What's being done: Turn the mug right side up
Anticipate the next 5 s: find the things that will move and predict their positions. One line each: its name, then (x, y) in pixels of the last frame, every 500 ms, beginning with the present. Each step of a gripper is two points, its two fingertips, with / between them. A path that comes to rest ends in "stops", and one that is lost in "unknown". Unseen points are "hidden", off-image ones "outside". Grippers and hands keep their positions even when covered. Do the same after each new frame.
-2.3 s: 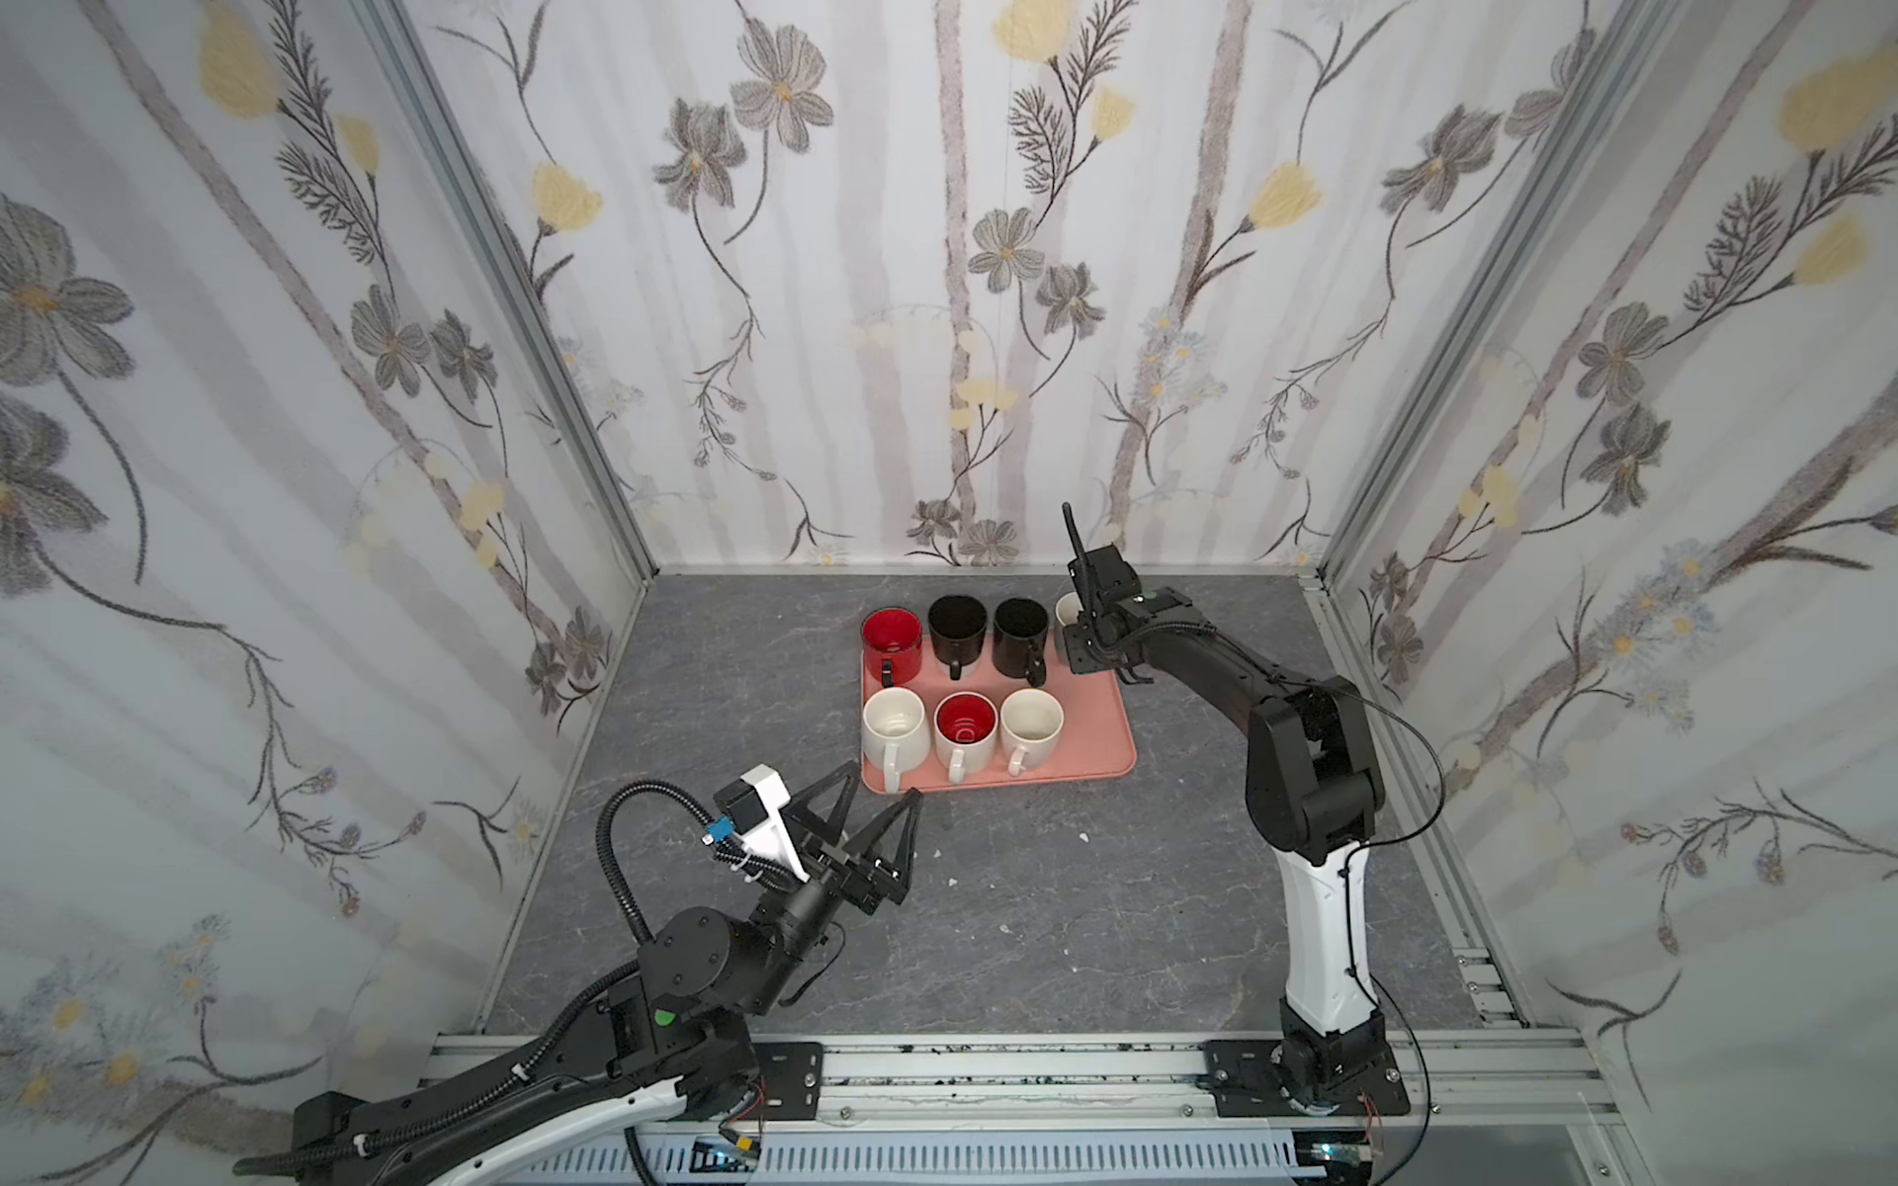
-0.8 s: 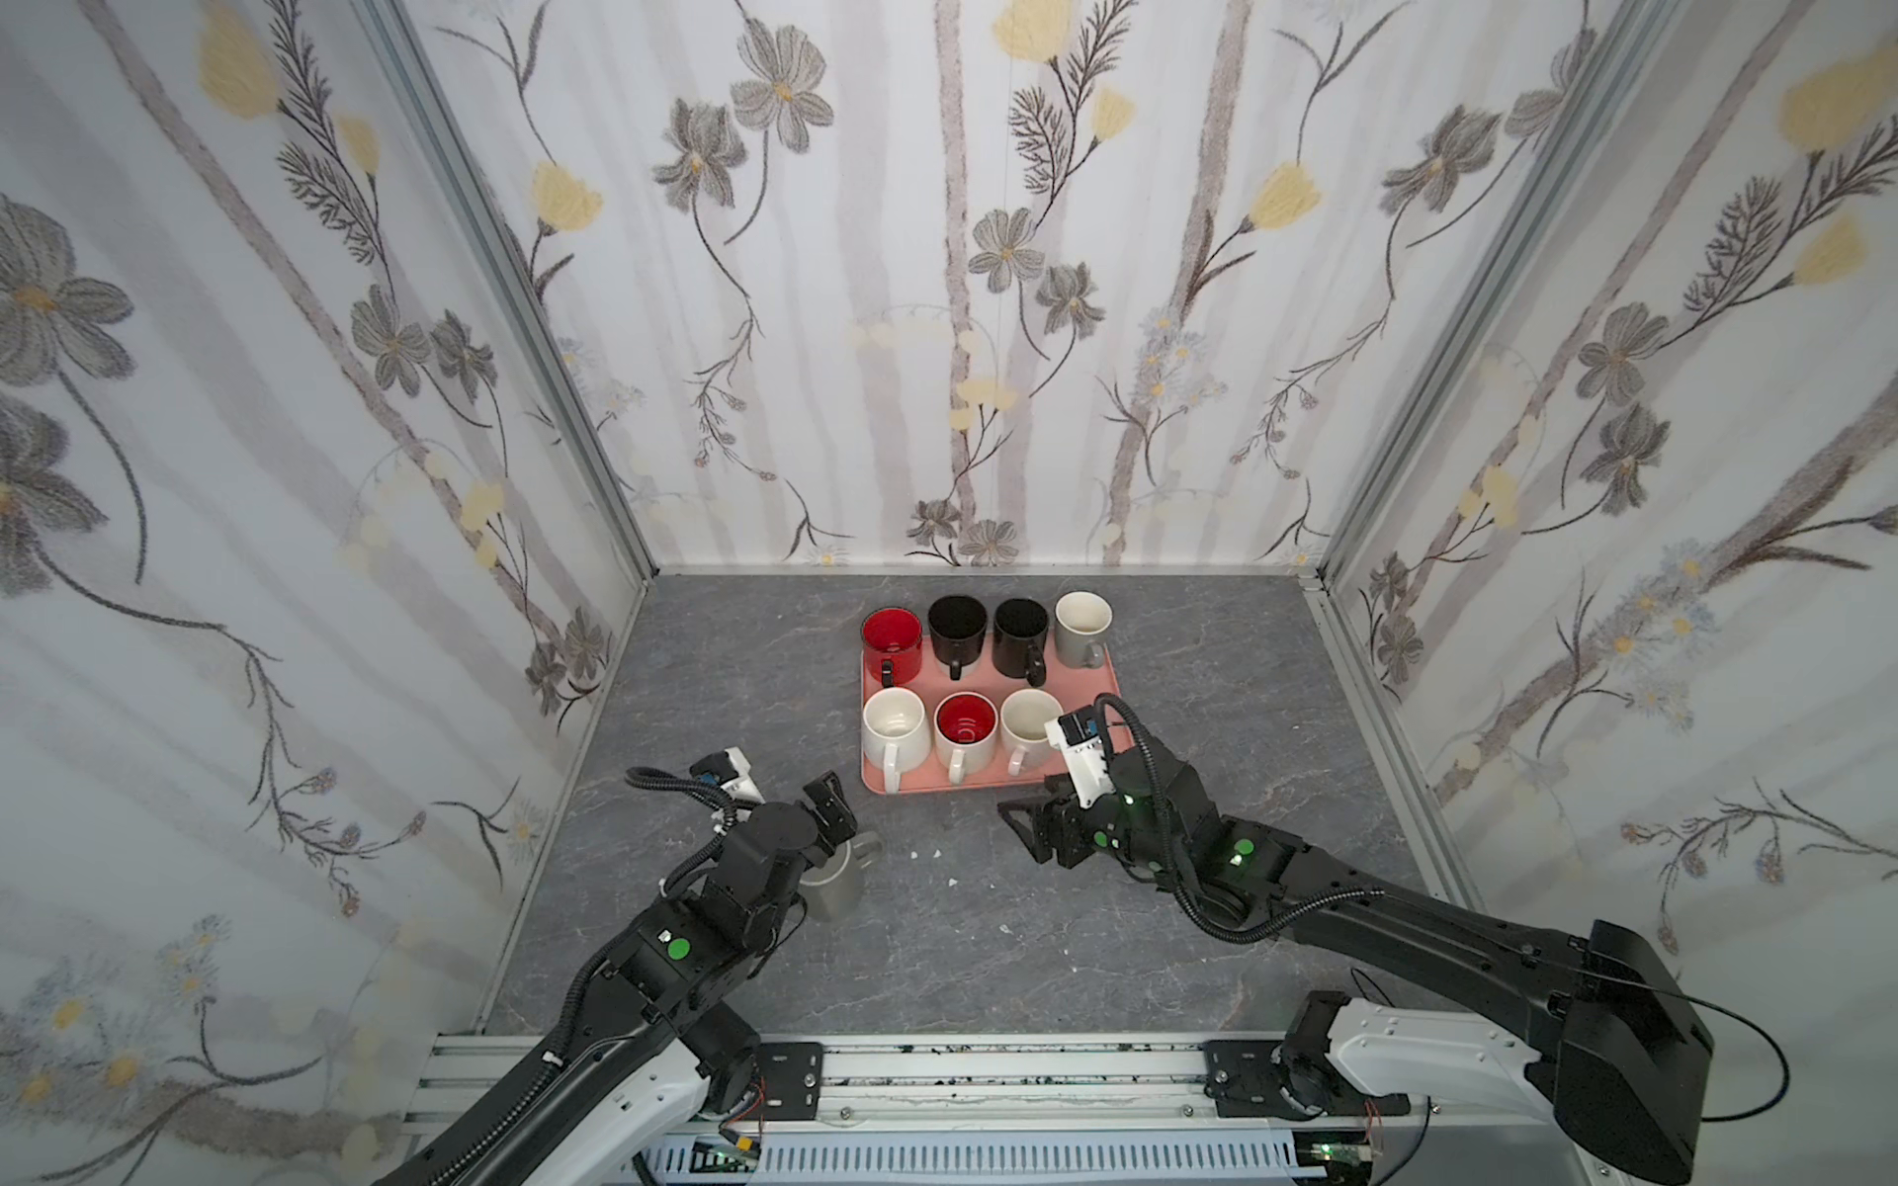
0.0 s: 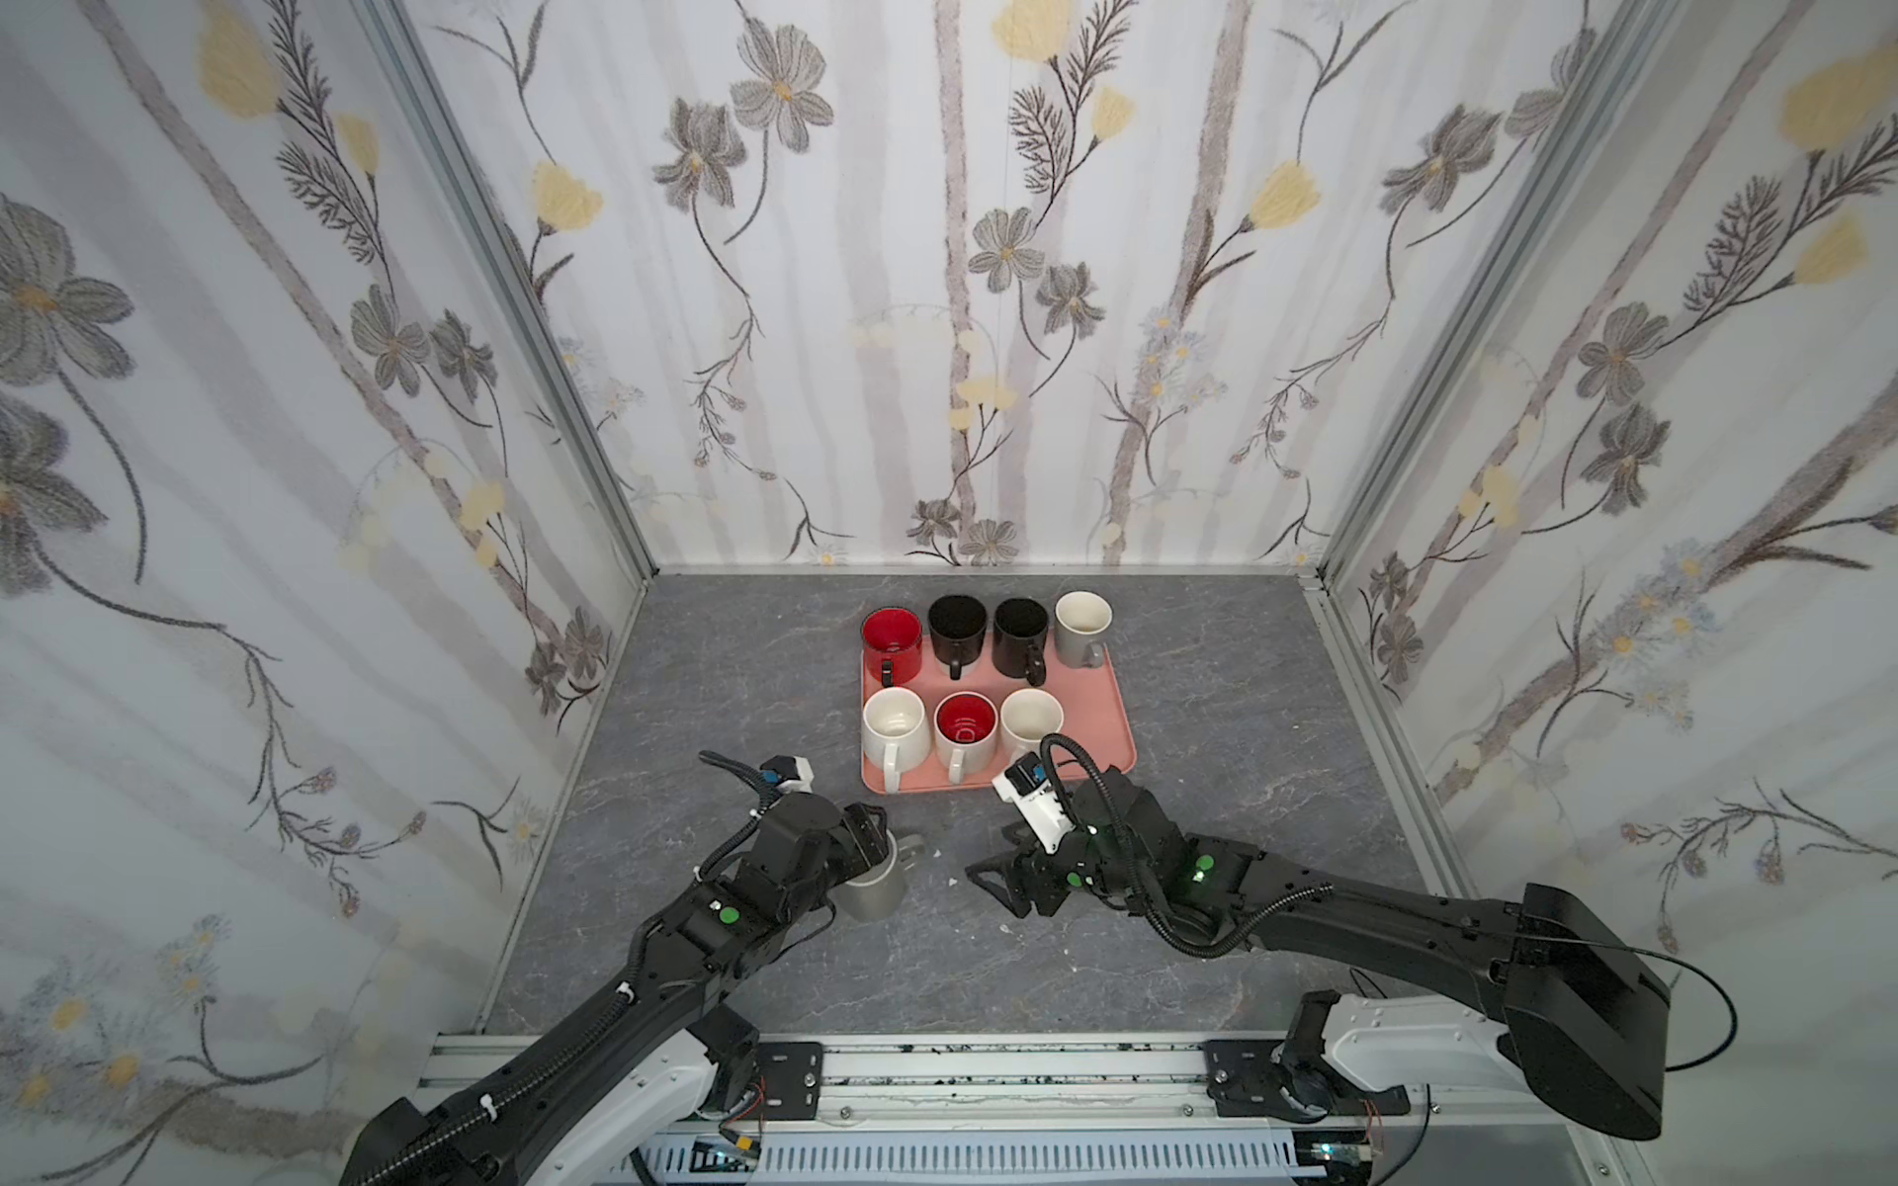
gray mug: (869, 878) (917, 886) (919, 884) (928, 901) (955, 922) (953, 922) (959, 913) (974, 907) (985, 911) (986, 903) (983, 892)
robot's left gripper: (839, 837)/(886, 814) (898, 834)/(950, 823) (871, 827)/(918, 818) (851, 853)/(895, 845) (882, 890)/(924, 881) (822, 860)/(889, 832) (801, 847)/(869, 816) (807, 851)/(876, 823) (842, 851)/(912, 834) (877, 841)/(949, 833) (880, 865)/(936, 858)
robot's right gripper: (970, 871)/(1001, 833) (973, 872)/(1008, 831) (978, 885)/(994, 869) (950, 843)/(962, 833) (922, 825)/(953, 798) (929, 904)/(990, 854) (919, 937)/(978, 892) (969, 906)/(1003, 861) (980, 949)/(1013, 876) (1007, 934)/(1053, 872) (1012, 911)/(1063, 856)

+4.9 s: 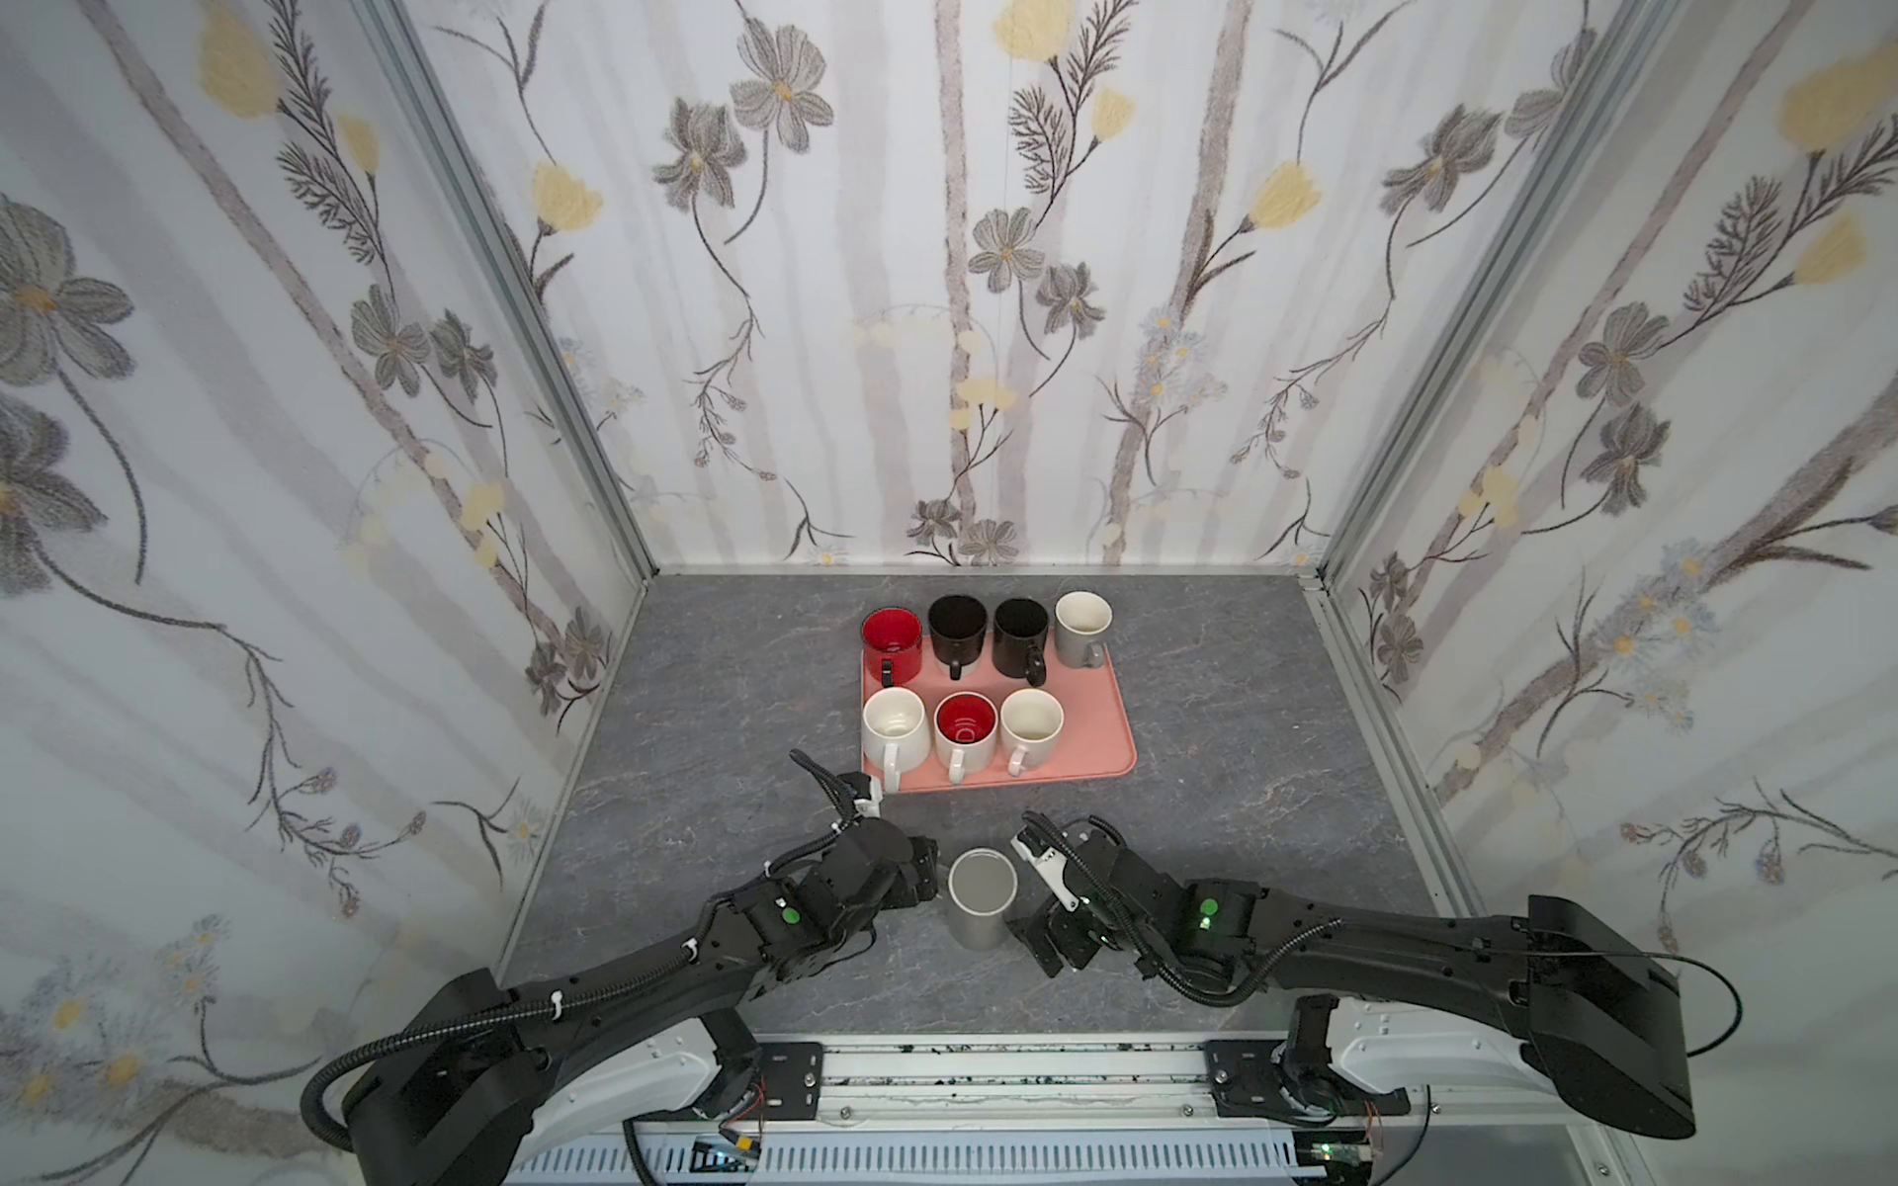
gray mug: (982, 895) (988, 876) (993, 857) (993, 855) (993, 853) (991, 848) (977, 845) (972, 813) (976, 796) (990, 832) (997, 876)
robot's left gripper: (878, 857)/(936, 851) (897, 906)/(950, 901) (936, 895)/(982, 907) (944, 890)/(977, 902) (949, 882)/(978, 893) (962, 884)/(975, 889) (956, 883)/(964, 886) (947, 861)/(955, 864) (942, 804)/(950, 806) (962, 842)/(969, 845) (972, 899)/(979, 903)
robot's right gripper: (1009, 917)/(1059, 861) (1018, 878)/(1075, 832) (1039, 856)/(1101, 818) (1048, 847)/(1110, 812) stops

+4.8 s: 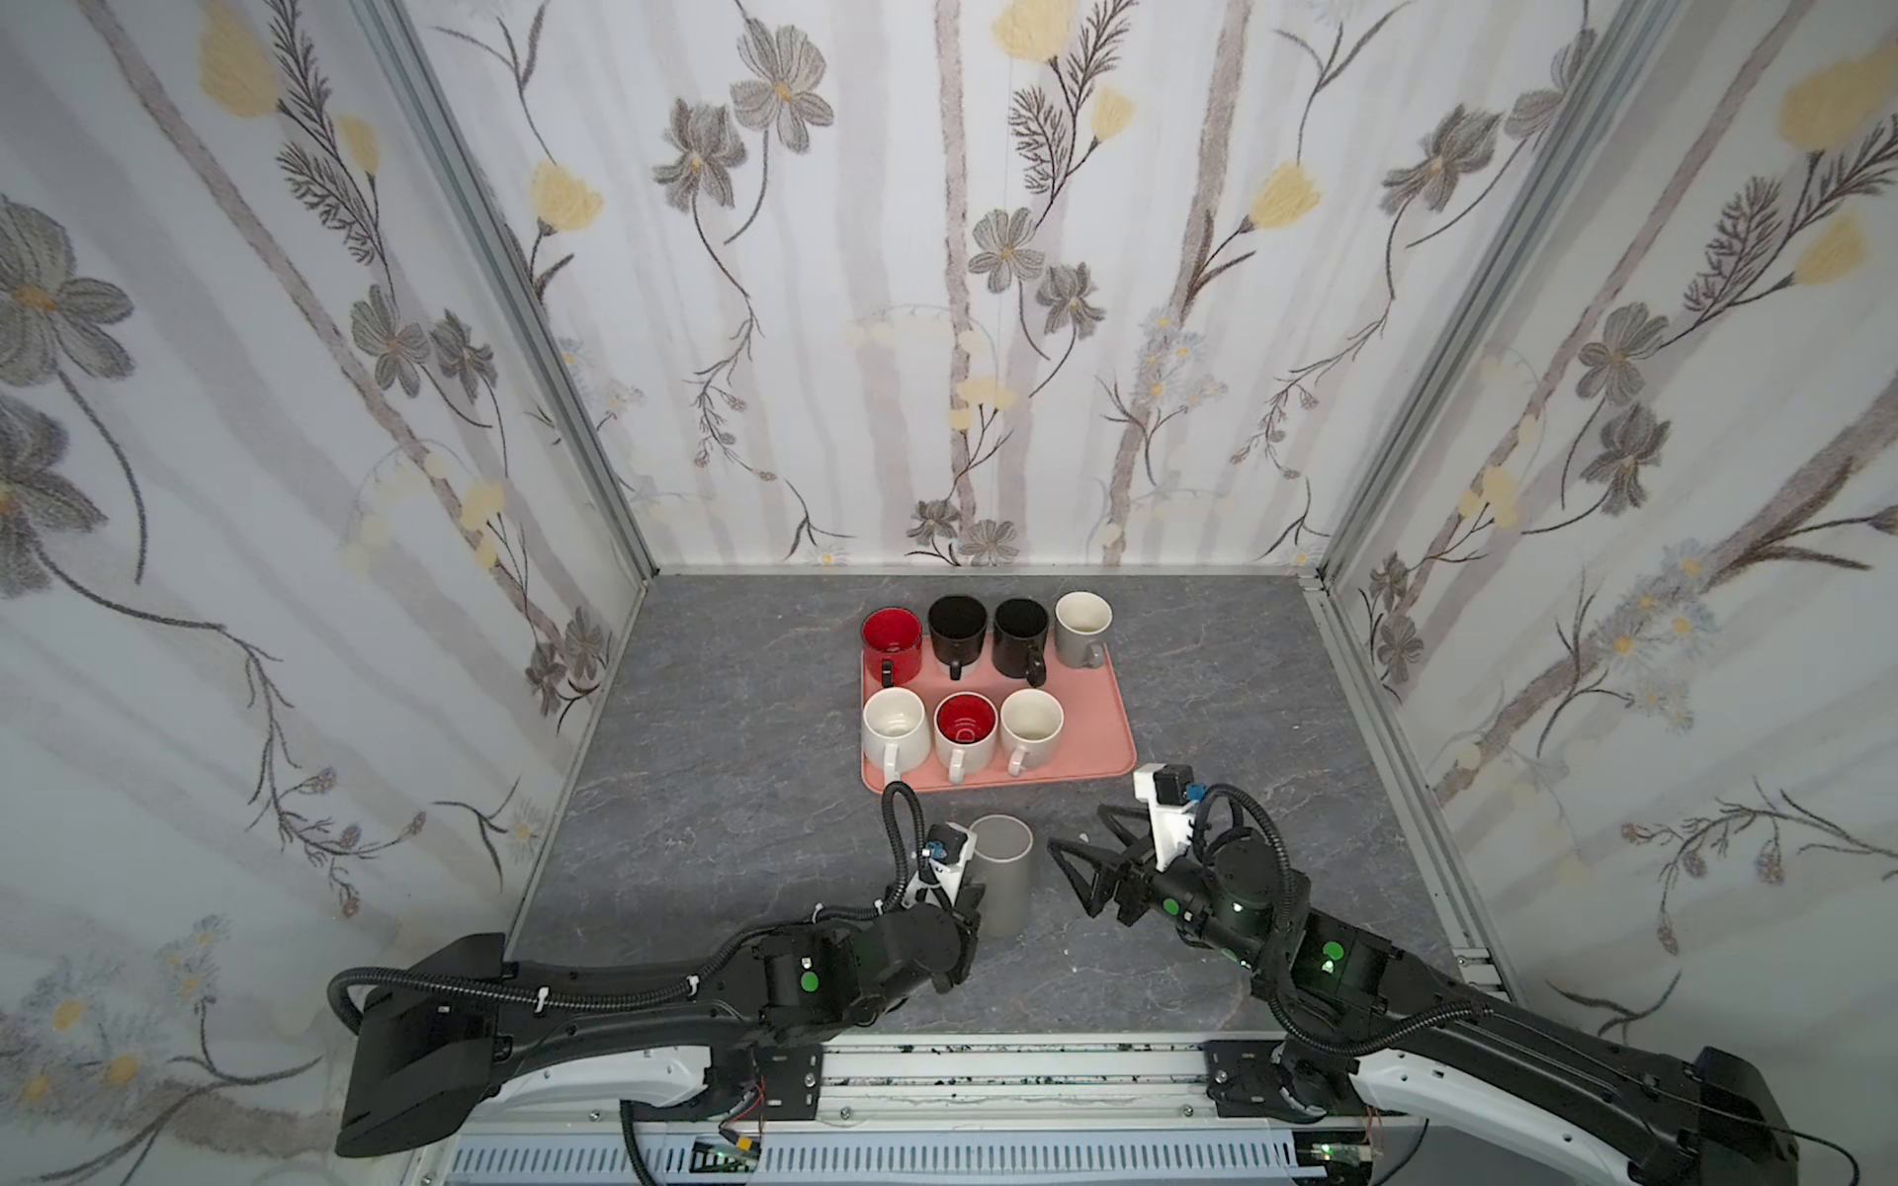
gray mug: (999, 875) (994, 876) (991, 876) (992, 870) (992, 861) (990, 839) (982, 788) (970, 717) (987, 715) (983, 718) (1019, 705)
robot's left gripper: (971, 886)/(978, 890) (965, 900)/(979, 907) (940, 904)/(970, 914) (936, 899)/(975, 914) (958, 893)/(965, 897) (961, 888)/(968, 893) (959, 824)/(967, 827) (956, 766)/(964, 769) (973, 770)/(979, 774) (970, 771)/(976, 776) (939, 756)/(978, 786)
robot's right gripper: (1056, 846)/(1100, 812) (1058, 846)/(1103, 811) (1060, 845)/(1104, 810) (1061, 847)/(1106, 812) (1061, 848)/(1107, 813) (1062, 850)/(1107, 815) (1072, 865)/(1105, 818) (1038, 877)/(1055, 825) (1023, 829)/(1025, 779) (999, 804)/(997, 781) (1022, 782)/(1022, 778)

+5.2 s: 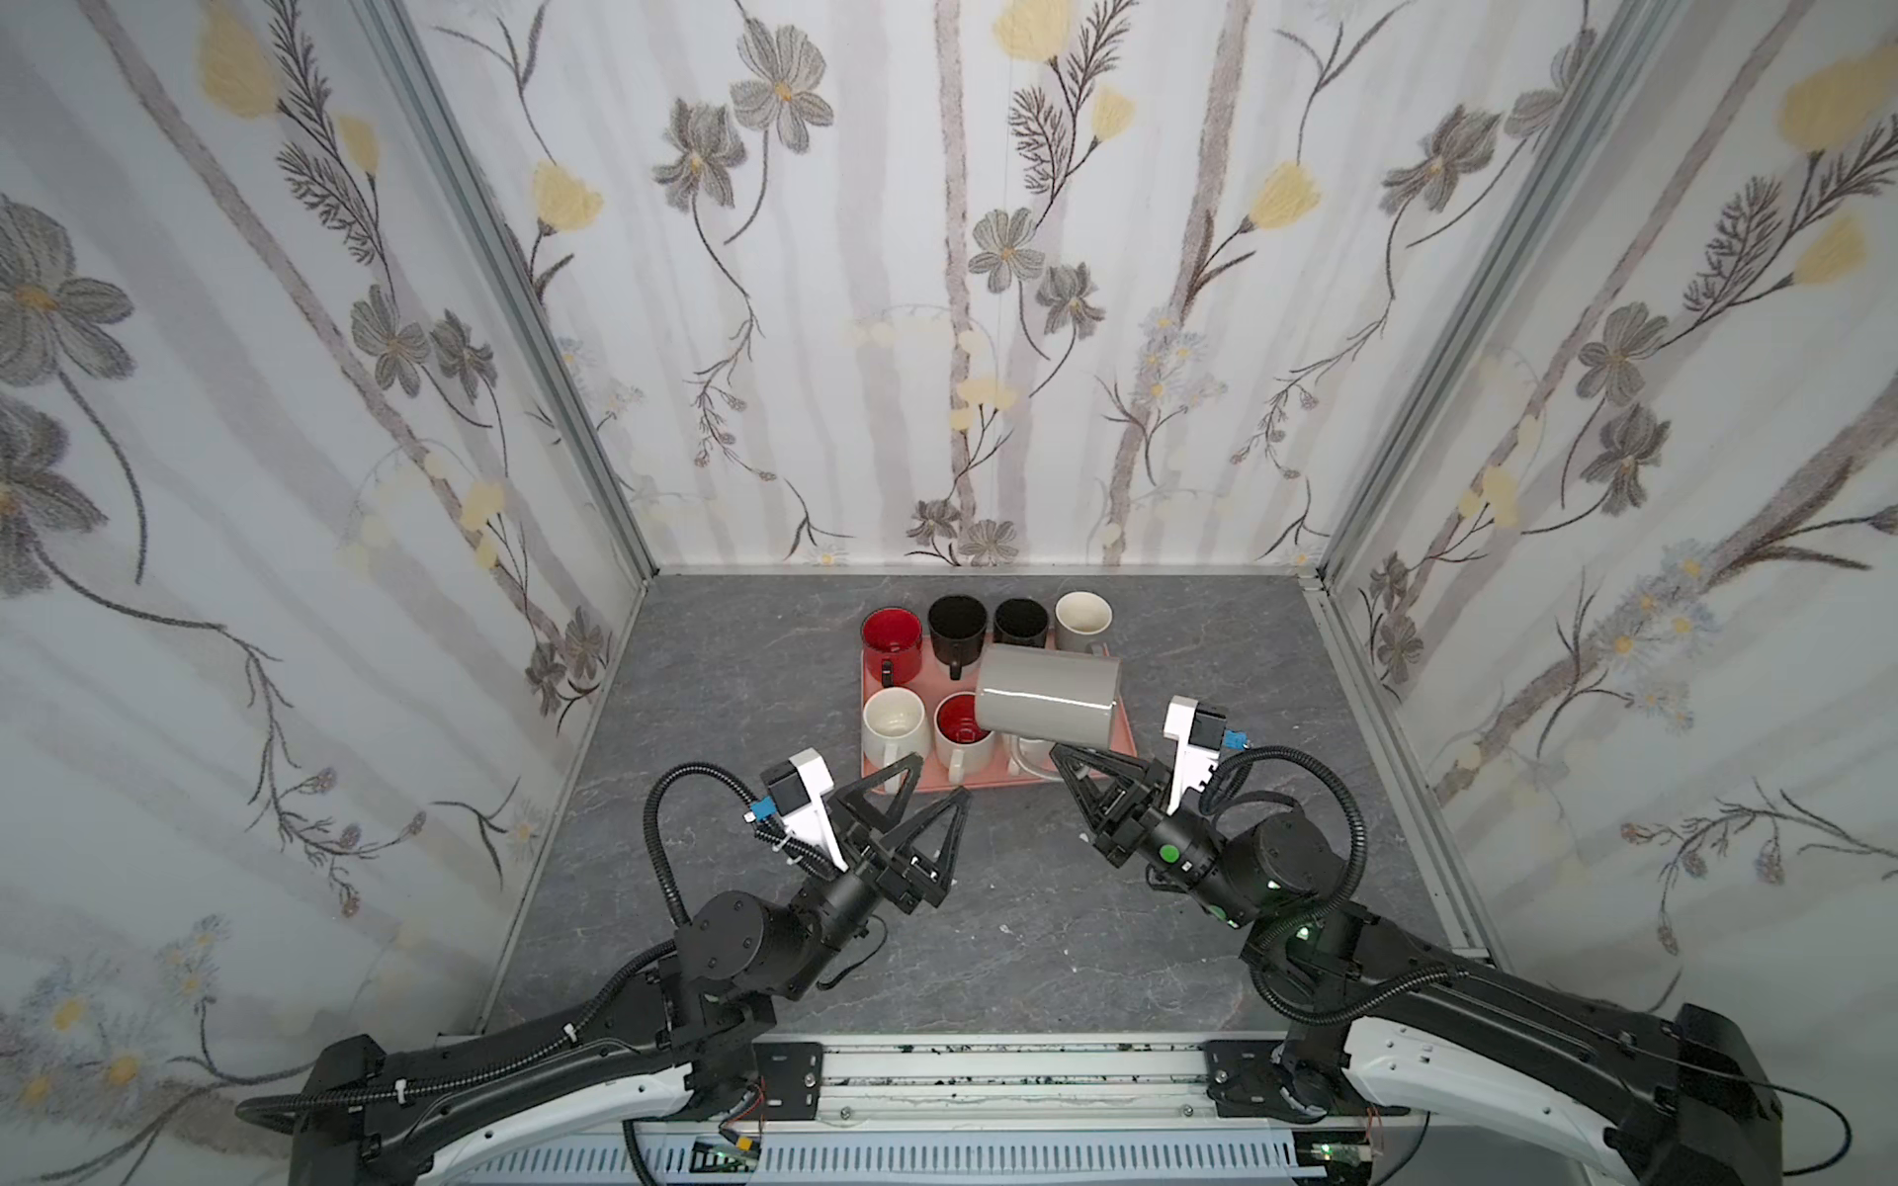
gray mug: (1047, 694) (1130, 703) (1115, 710) (1102, 716) stops
robot's left gripper: (918, 759)/(965, 790) (875, 783)/(927, 800) (861, 788)/(910, 802) (850, 791)/(899, 802) (847, 791)/(897, 801) (804, 742)/(876, 728) (722, 687)/(802, 658) (708, 729)/(785, 716) (713, 713)/(787, 700) (696, 734)/(770, 713) (692, 734)/(766, 711)
robot's right gripper: (1065, 762)/(1068, 759) (1144, 737)/(1150, 737) (1125, 729)/(1131, 728) (1115, 735)/(1120, 734) (1096, 729)/(1134, 721) (1122, 721)/(1194, 716) (1158, 710)/(1231, 717) (1181, 713)/(1256, 724) (1198, 696)/(1276, 711) (1252, 701)/(1328, 724) (1255, 714)/(1329, 733)

